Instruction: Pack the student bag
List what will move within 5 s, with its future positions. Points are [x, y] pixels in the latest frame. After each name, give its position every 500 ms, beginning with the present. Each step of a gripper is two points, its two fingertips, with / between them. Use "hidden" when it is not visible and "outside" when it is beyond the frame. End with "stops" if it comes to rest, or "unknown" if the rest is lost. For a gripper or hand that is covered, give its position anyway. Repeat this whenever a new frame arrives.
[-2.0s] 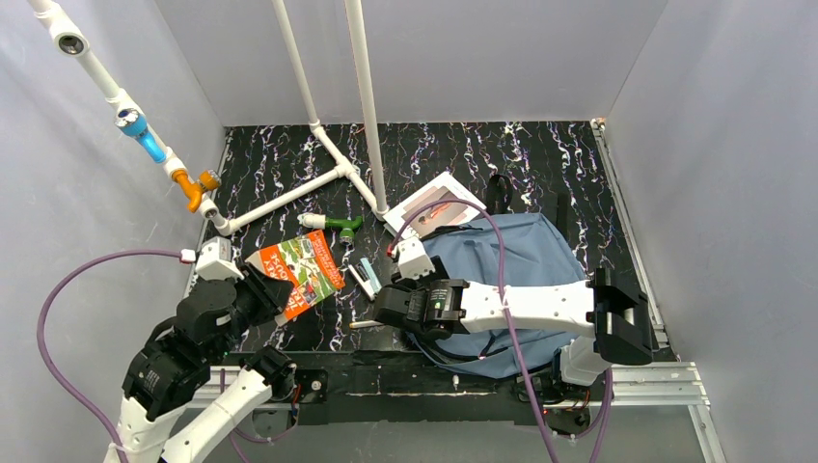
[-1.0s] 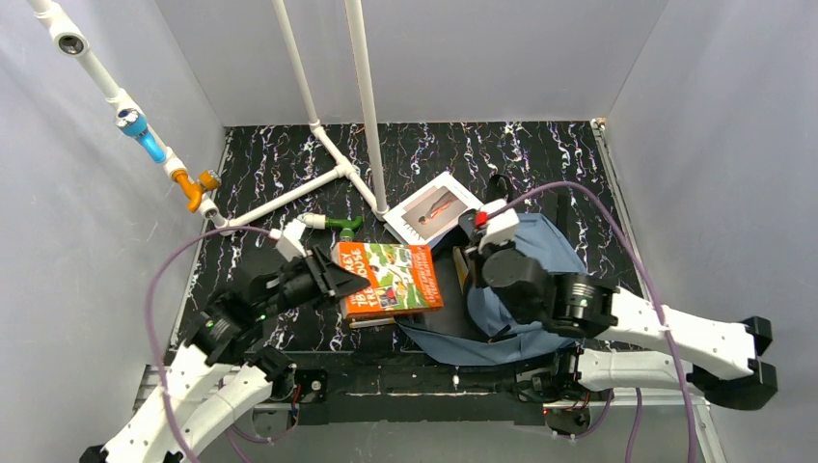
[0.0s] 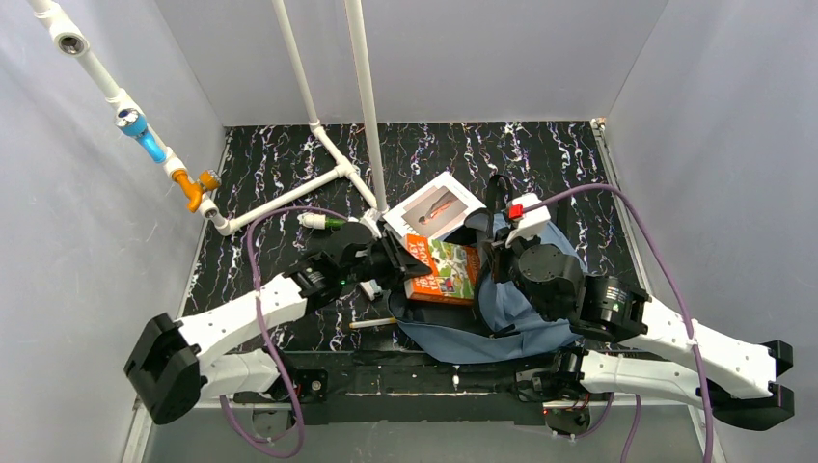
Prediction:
orange paperback book: [446, 270] [469, 274] [492, 277] [496, 274] [496, 269] hidden hidden hidden hidden hidden hidden
blue backpack: [493, 288] [494, 288] [495, 288] [496, 288] [497, 291] [505, 301] [504, 301] [504, 301] [514, 302] [520, 300] [521, 299]
robot's left gripper: [426, 273]/[430, 271] [473, 267]/[477, 264] [495, 263]/[499, 261] [464, 271]/[493, 261] [404, 257]/[434, 259] [354, 285]/[387, 283] [348, 272]/[381, 264] [371, 271]/[402, 261] [390, 247]/[412, 235] [387, 243]/[409, 228] [395, 240]/[419, 224]
robot's right gripper: [485, 241]/[485, 241] [487, 242]/[487, 242] [489, 243]/[490, 243] [495, 244]/[495, 243] [450, 273]/[450, 272] [433, 328]/[459, 313] [407, 245]/[438, 237] [444, 247]/[465, 245] [447, 223]/[478, 220] [451, 203]/[482, 204] [455, 190]/[483, 194]

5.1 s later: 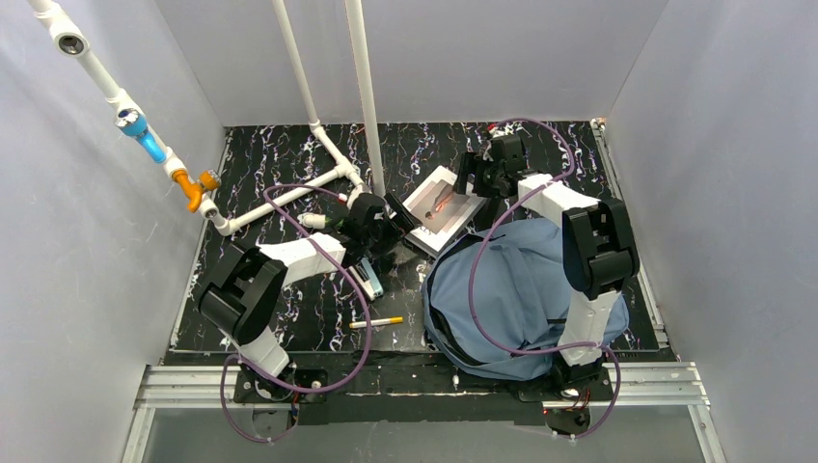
white book with cover photo: [442, 210] [442, 207] [440, 205] [438, 201] [438, 198] [440, 199] [442, 201] [441, 201] [436, 198] [430, 198] [426, 199]
robot's left gripper: [396, 240]/[419, 223] [400, 242]/[421, 223] [404, 234]/[419, 214] [406, 218]/[415, 208] [415, 215]/[415, 215] [418, 210]/[418, 210] [417, 207]/[417, 207] [416, 208]/[416, 208] [403, 210]/[409, 186] [402, 219]/[412, 193] [409, 213]/[424, 189]
robot's right gripper: [455, 189]/[483, 193] [455, 180]/[480, 187] [455, 178]/[480, 187] [455, 179]/[481, 186] [454, 200]/[484, 202] [424, 236]/[450, 211] [433, 237]/[454, 208] [442, 226]/[453, 209] [443, 223]/[452, 210] [441, 219]/[451, 205] [437, 221]/[447, 207]

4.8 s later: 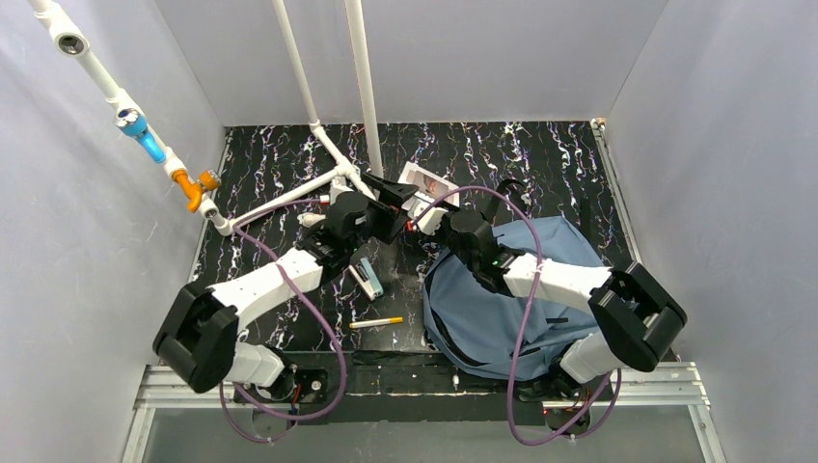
white book with cover photo: [426, 198] [428, 202] [428, 199] [431, 181] [423, 187] [420, 186] [416, 196] [414, 201] [395, 241] [371, 266] [376, 262]
robot's left gripper: [405, 215]/[416, 188] [416, 217]/[430, 198] [431, 214]/[433, 210] [415, 201]/[418, 198] [396, 214]/[397, 212] [400, 224]/[404, 214] [396, 226]/[399, 212] [395, 236]/[398, 229] [394, 240]/[396, 234] [364, 251]/[384, 242] [313, 277]/[348, 267]
robot's right gripper: [438, 220]/[448, 205] [438, 223]/[449, 209] [437, 235]/[451, 218] [441, 224]/[479, 203] [452, 189]/[473, 197] [452, 174]/[456, 189] [455, 185]/[454, 195] [457, 193]/[460, 213] [454, 199]/[459, 222] [423, 239]/[447, 242] [409, 250]/[436, 248]

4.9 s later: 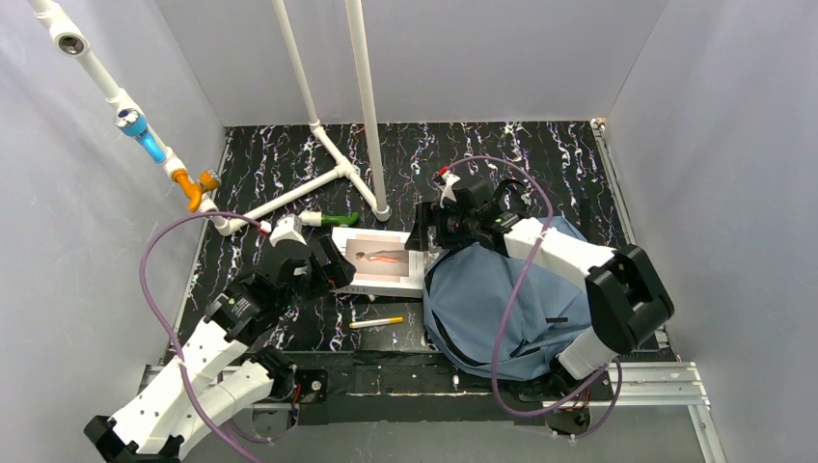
white book with cover photo: [376, 262] [376, 262] [376, 262] [377, 261] [378, 257] [377, 252] [376, 253] [374, 257] [374, 257] [372, 252] [366, 243]
robot's left gripper: [319, 276]/[353, 267] [307, 275]/[335, 259] [329, 278]/[345, 260] [341, 273]/[350, 255] [357, 274]/[363, 261] [361, 269]/[365, 264] [359, 263]/[362, 258] [356, 268]/[360, 262] [352, 275]/[361, 266] [351, 271]/[357, 264] [346, 263]/[352, 259]
robot's right gripper: [406, 246]/[433, 243] [410, 252]/[431, 252] [415, 245]/[428, 249] [413, 246]/[426, 249] [412, 246]/[425, 250] [414, 244]/[432, 248] [430, 231]/[463, 221] [412, 244]/[442, 235] [399, 249]/[425, 246] [398, 248]/[424, 244] [414, 248]/[446, 231]

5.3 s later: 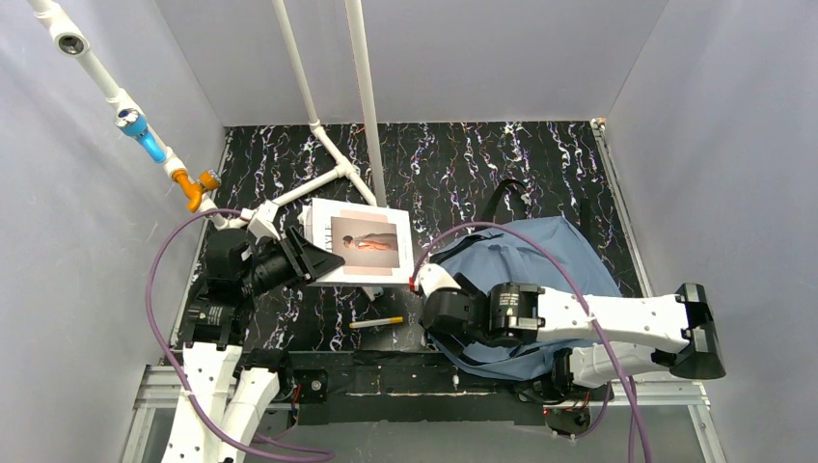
white book with cover photo: [360, 243] [368, 254] [367, 256] [369, 249] [400, 256] [438, 258] [458, 247] [483, 254] [495, 261] [489, 268] [499, 269]
blue backpack: [519, 298] [521, 298] [520, 298] [517, 290] [514, 285] stops
robot's left gripper: [334, 260]/[341, 258] [336, 266]/[343, 263] [335, 265]/[341, 262] [339, 259]/[344, 254] [365, 265]/[368, 261] [413, 267]/[419, 262] [433, 248]/[438, 242] [465, 263]/[472, 259] [471, 280]/[491, 272] [453, 281]/[478, 279] [468, 286]/[497, 287]
robot's right gripper: [448, 336]/[470, 310] [452, 343]/[470, 322] [447, 346]/[466, 324] [468, 282]/[469, 281] [480, 257]/[481, 257] [486, 254]/[486, 254] [486, 255]/[487, 255] [484, 254]/[485, 254] [488, 253]/[489, 253] stops

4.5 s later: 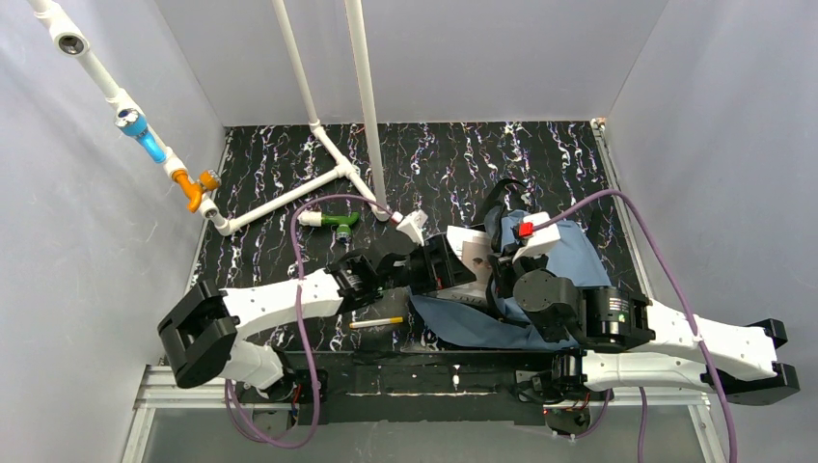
white book with cover photo: [488, 269] [500, 269] [506, 269] [509, 269] hidden hidden hidden hidden hidden hidden hidden
robot's left gripper: [449, 281]/[474, 278] [475, 286]/[503, 287] [451, 284]/[471, 287] [488, 292]/[496, 294] [418, 283]/[437, 296] [450, 305]/[464, 335] [432, 302]/[448, 333] [470, 313]/[487, 345] [444, 301]/[463, 330] [439, 298]/[461, 331] [445, 303]/[467, 336]
robot's right gripper: [491, 254]/[491, 254] [491, 252]/[491, 252] [493, 253]/[493, 253] [489, 253]/[489, 253] [486, 256]/[486, 256] [463, 272]/[466, 271] [440, 277]/[478, 266] [483, 317]/[520, 309] [489, 338]/[512, 330] [489, 342]/[515, 333] [482, 345]/[482, 345]

